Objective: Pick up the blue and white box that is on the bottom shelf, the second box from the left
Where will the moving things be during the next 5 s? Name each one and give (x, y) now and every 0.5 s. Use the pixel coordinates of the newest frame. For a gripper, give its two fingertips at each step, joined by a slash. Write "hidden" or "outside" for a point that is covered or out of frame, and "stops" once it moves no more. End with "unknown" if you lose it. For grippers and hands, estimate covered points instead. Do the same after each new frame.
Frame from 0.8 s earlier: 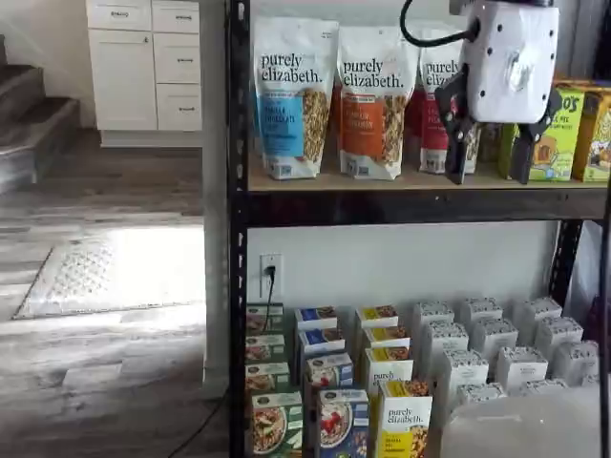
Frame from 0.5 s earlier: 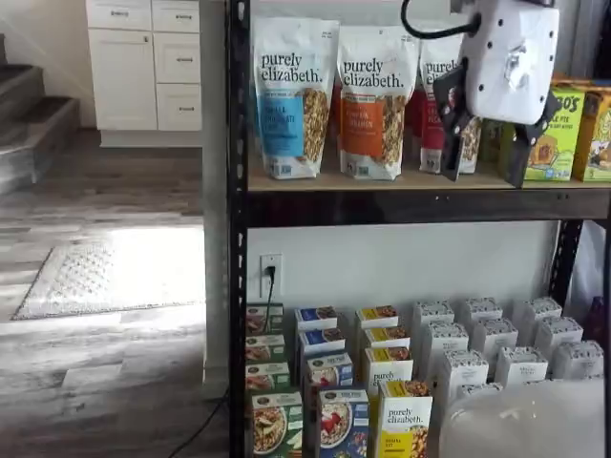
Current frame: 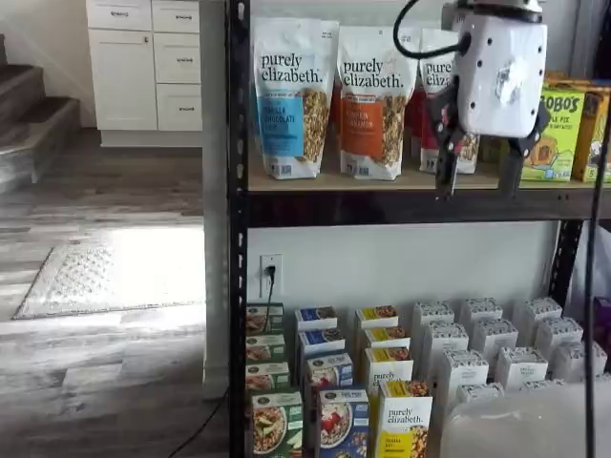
white gripper with black fingers: (446, 198)/(509, 198) (434, 225)/(495, 224) (422, 259)/(480, 256) (403, 296)/(458, 292) (383, 333)/(436, 330) (368, 357)/(418, 354) (355, 372)/(403, 370) (343, 387)/(389, 386) (340, 396)/(384, 394) (337, 404)/(380, 401) (334, 410)/(377, 407)

